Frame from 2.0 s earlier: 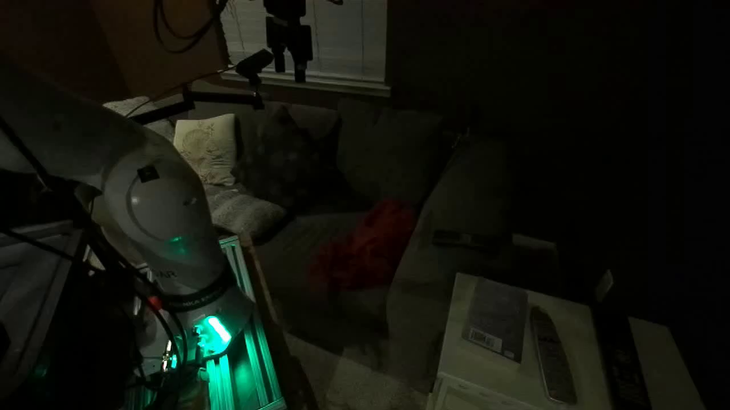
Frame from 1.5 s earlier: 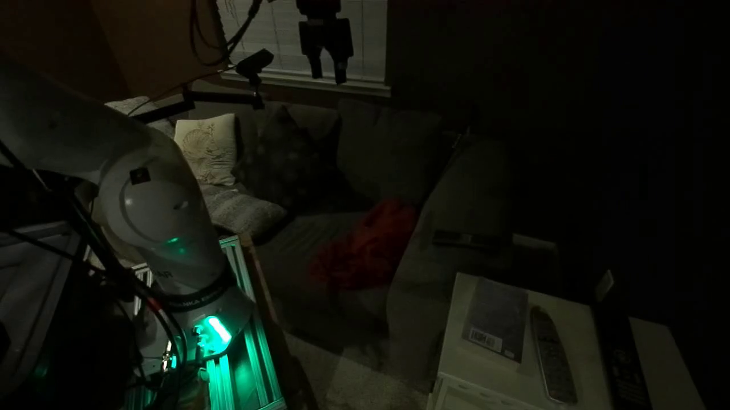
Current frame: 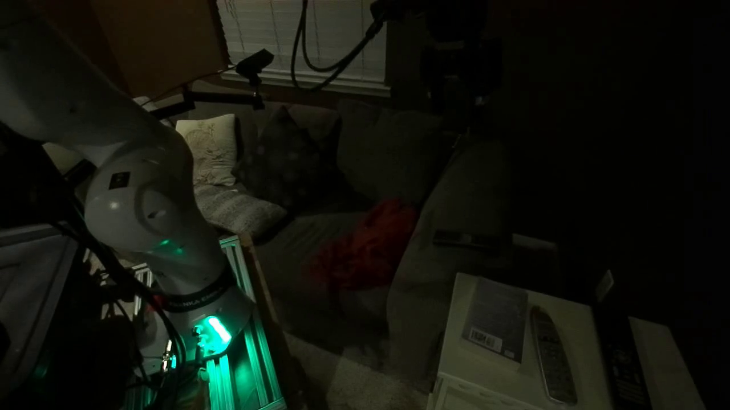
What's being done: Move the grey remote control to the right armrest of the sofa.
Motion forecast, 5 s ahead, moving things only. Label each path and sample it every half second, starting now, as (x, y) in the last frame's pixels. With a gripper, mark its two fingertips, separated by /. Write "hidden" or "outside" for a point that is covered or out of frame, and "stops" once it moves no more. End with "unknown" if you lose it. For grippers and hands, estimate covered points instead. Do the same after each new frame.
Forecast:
gripper: (476, 120)/(440, 114) (553, 204)/(503, 188) (608, 256)/(549, 234) (614, 263)/(549, 238) (603, 341)/(539, 299) (595, 349)/(534, 308) (590, 340)/(533, 317) (568, 350)/(516, 336) (569, 350)/(518, 340) (581, 353)/(529, 345) (576, 358)/(531, 350)

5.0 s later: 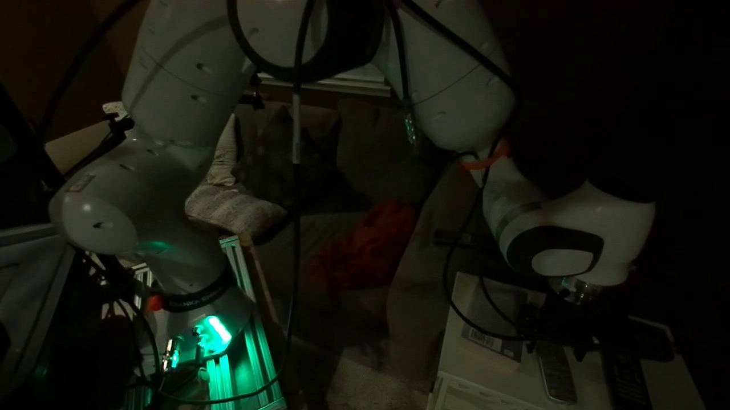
grey remote control: (552, 354) (553, 350) (543, 290) (465, 230) (450, 199) (454, 200) (455, 197) (457, 194) (457, 207) (447, 192) (450, 188)
gripper: (576, 358)/(531, 350) (565, 362)/(536, 357) (556, 296)/(530, 297) (468, 233)/(450, 232) (458, 203)/(442, 197) (458, 204)/(443, 198) (456, 196)/(440, 187) (459, 207)/(446, 196) (463, 217)/(452, 206) (446, 203)/(437, 190) (451, 198)/(446, 186)

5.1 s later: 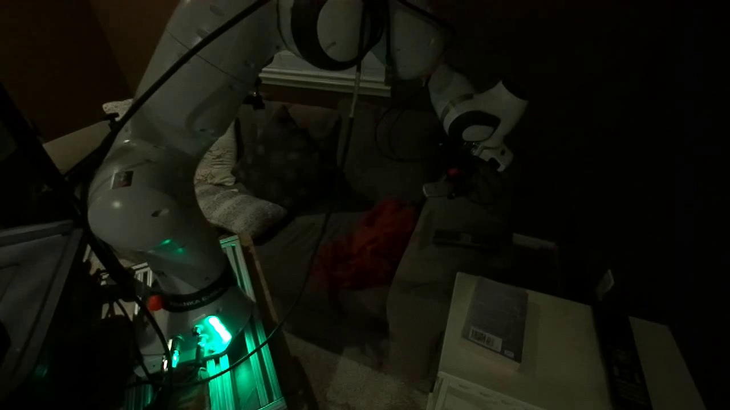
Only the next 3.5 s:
grey remote control: (451, 188) (460, 202) (466, 213) (470, 214) (473, 216) (472, 221) stops
gripper: (450, 199)/(447, 186) (456, 211)/(458, 200) (464, 218)/(469, 209) (468, 220)/(472, 211) (471, 223)/(474, 214) (471, 228)/(474, 220) (472, 228)/(476, 215) (484, 201)/(485, 186)

